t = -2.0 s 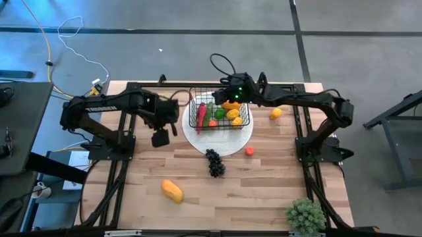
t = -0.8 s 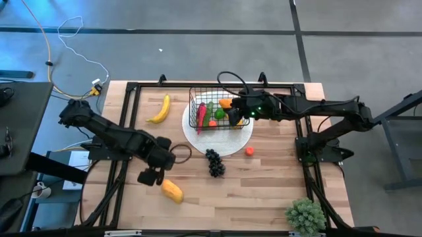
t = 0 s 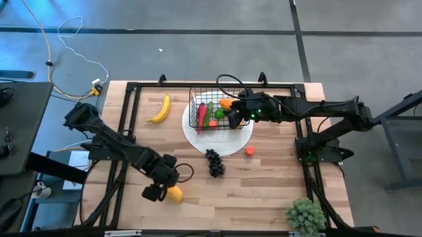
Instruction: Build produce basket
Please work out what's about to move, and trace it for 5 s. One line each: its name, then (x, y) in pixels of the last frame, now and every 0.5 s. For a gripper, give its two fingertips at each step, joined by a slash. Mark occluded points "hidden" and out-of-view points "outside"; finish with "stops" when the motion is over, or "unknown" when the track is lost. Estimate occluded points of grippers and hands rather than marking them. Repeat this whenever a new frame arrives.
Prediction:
yellow-orange mango: (172, 191) (173, 191) (177, 190) (180, 188) (191, 174) (199, 150) (208, 114) (210, 96) (211, 82) stops
robot's left gripper: (170, 178)/(164, 190) (172, 182)/(166, 193) (172, 184)/(168, 193) (174, 184)/(170, 191) (186, 172)/(184, 179) (197, 148)/(197, 155) (205, 112)/(206, 119) (206, 92)/(209, 98) (207, 85)/(210, 90) stops
robot's right gripper: (224, 111)/(230, 107) (226, 113)/(231, 108) (227, 113)/(233, 109) (227, 113)/(233, 109) (231, 106)/(237, 101) (232, 101)/(239, 96) (234, 90)/(240, 86) (230, 75)/(238, 72) (215, 75)/(222, 69) (209, 79)/(216, 74) (211, 78)/(215, 75)

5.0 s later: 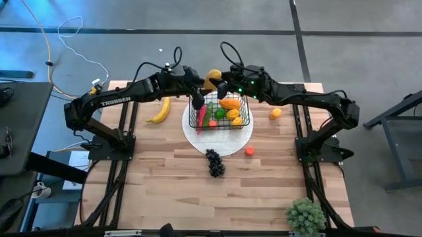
yellow-orange mango: (212, 81) (224, 80) (229, 92) (232, 98) stops
robot's left gripper: (207, 82)/(211, 90) (200, 76)/(206, 85) (193, 78)/(201, 85) (186, 85)/(194, 91) (181, 91)/(189, 97) (171, 99)/(180, 104) (167, 105)/(176, 112) (164, 112)/(171, 121) (154, 116)/(160, 125) (156, 117)/(162, 127) (162, 126)/(167, 136)
robot's right gripper: (211, 78)/(215, 75) (220, 78)/(225, 74) (224, 96)/(226, 90) (227, 99)/(229, 93) (229, 102)/(232, 93) (230, 98)/(234, 87) (235, 93)/(243, 84) (240, 101)/(250, 97) (237, 117)/(247, 114) (241, 134)/(252, 132) (242, 147)/(254, 145)

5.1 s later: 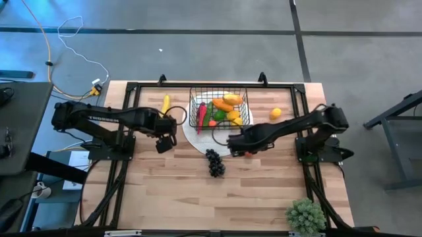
small red fruit: (249, 151) hidden hidden hidden hidden (215, 111) hidden hidden (220, 123) stops
robot's left gripper: (163, 128)/(167, 138) (163, 130)/(167, 141) (163, 131)/(166, 141) (163, 131)/(166, 141) (162, 129)/(167, 140) (161, 126)/(167, 135) (160, 124)/(167, 132) (160, 127)/(168, 134) (159, 129)/(168, 135) (157, 126)/(166, 131) (152, 113)/(161, 119)
robot's right gripper: (242, 150)/(254, 147) (244, 153)/(256, 150) (246, 154)/(256, 151) (249, 156)/(253, 155) (232, 148)/(236, 146) (218, 123)/(221, 119) (214, 119)/(216, 115) (217, 123)/(218, 119) (217, 122)/(219, 116) (220, 120)/(221, 114) (220, 120)/(222, 115)

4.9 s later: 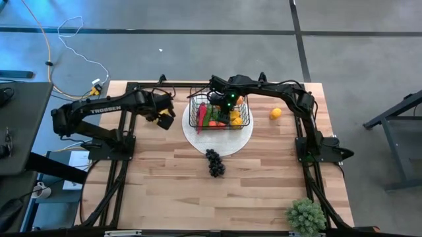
yellow banana: (162, 111) (162, 111) (162, 111) (162, 109) (164, 104) (174, 104) (181, 109) (180, 115) (179, 121) (177, 124) (177, 128)
robot's left gripper: (152, 115)/(162, 121) (152, 115)/(160, 120) (153, 116)/(161, 121) (156, 119)/(160, 122) (159, 115)/(162, 118) (165, 113)/(166, 117) (168, 111)/(168, 116) (170, 110)/(168, 113) (170, 113)/(168, 114) (167, 114)/(166, 115) (168, 119)/(168, 120)
robot's right gripper: (220, 120)/(222, 114) (219, 116)/(221, 110) (218, 113)/(221, 108) (218, 113)/(221, 108) (214, 106)/(217, 100) (211, 96)/(214, 90) (211, 98)/(215, 94) (207, 108)/(211, 105) (197, 112)/(199, 111) (186, 112)/(190, 113) (182, 125)/(187, 126)

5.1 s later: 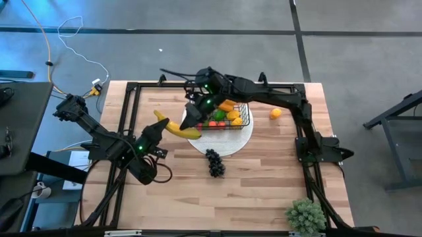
yellow banana: (177, 128) (177, 130) (178, 128) (178, 124) (179, 119) (183, 103) (195, 92) (201, 92) (206, 94) stops
robot's left gripper: (168, 119)/(168, 120) (169, 119)/(168, 120) (169, 120)/(169, 121) (171, 120)/(171, 124) (170, 117)/(171, 121) (168, 107)/(171, 113) (170, 103)/(176, 111) (169, 95)/(177, 102) (165, 88)/(173, 94) (163, 85)/(171, 90) (161, 83)/(170, 89)
robot's right gripper: (182, 128)/(186, 129) (179, 134)/(183, 135) (179, 137)/(182, 138) (179, 135)/(181, 136) (181, 125)/(183, 127) (182, 108)/(185, 109) (195, 93)/(196, 92) (207, 90)/(209, 88) (212, 85)/(214, 82) (212, 97)/(214, 95) (208, 100)/(211, 99)

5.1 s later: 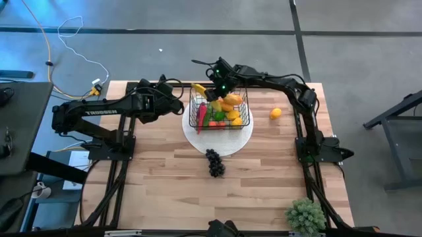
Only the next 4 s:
yellow banana: (207, 96) (205, 96) (210, 111) stops
robot's left gripper: (161, 83)/(170, 89) (161, 83)/(170, 89) (162, 84)/(170, 90) (163, 83)/(169, 90) (168, 88)/(173, 96) (172, 87)/(177, 95) stops
robot's right gripper: (207, 100)/(210, 99) (204, 101)/(209, 99) (204, 100)/(210, 99) (207, 96)/(214, 94) (219, 94)/(227, 92) (241, 98)/(250, 96) (261, 98)/(270, 95) (280, 99)/(290, 101) (281, 102)/(290, 105)

